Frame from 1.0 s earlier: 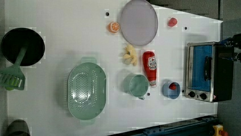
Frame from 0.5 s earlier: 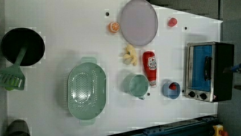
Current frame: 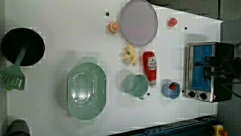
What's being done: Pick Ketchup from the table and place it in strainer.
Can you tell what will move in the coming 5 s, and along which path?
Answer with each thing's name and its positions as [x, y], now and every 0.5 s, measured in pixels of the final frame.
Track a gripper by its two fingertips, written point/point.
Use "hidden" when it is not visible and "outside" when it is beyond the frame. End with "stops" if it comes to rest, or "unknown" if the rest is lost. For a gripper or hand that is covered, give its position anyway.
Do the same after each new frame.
red ketchup bottle: [150, 67] [150, 67] [150, 67] [150, 66] [152, 65] [153, 65] [170, 64] [175, 61] [135, 82] [109, 88] [97, 88]
black robot gripper: [195, 64]/[205, 66] [168, 76]/[180, 75] [158, 73]/[169, 73] [148, 72]/[160, 72] [146, 73]/[156, 73] [148, 72]/[157, 72] [166, 72]/[175, 73] [168, 72]/[180, 74] [128, 91]/[139, 94] [100, 96]/[112, 98] [96, 91]/[108, 93]

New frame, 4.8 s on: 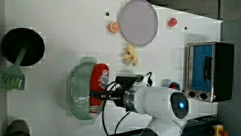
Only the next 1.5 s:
red ketchup bottle: [99, 88] [94, 88] [89, 89] [86, 89]
black robot gripper: [90, 94]/[102, 95] [104, 88]/[117, 90] [118, 82]/[133, 84] [126, 79]/[142, 81]

